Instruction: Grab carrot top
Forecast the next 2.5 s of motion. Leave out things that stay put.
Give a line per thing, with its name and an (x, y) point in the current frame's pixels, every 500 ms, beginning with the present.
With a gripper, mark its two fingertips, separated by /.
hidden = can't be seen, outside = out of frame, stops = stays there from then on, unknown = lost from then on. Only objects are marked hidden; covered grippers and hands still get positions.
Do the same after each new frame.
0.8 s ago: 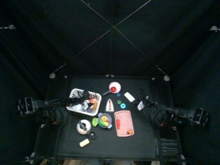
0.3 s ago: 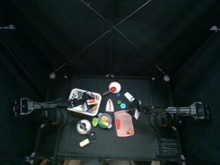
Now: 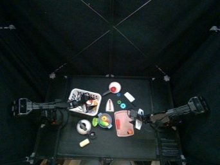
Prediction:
robot's right gripper: (129, 123)/(130, 117) (131, 135)/(132, 128) (129, 136)/(130, 129) (129, 136)/(130, 129) (129, 136)/(130, 129) (127, 136)/(128, 129)

